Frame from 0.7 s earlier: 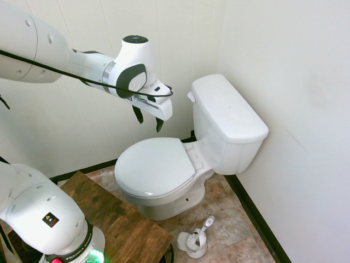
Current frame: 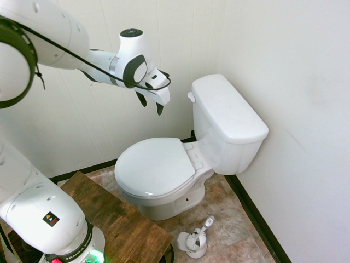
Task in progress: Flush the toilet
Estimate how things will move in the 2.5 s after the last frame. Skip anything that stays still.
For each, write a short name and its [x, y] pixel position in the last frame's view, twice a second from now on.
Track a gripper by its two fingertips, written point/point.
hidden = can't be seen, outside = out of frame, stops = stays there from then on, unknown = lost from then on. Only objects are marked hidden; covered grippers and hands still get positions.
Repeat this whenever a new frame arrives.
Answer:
robot gripper: [145, 107]/[159, 115] [166, 97]/[175, 105] [179, 93]/[185, 98] [186, 94]/[189, 97] [188, 94]/[191, 98] [190, 95]/[193, 99]

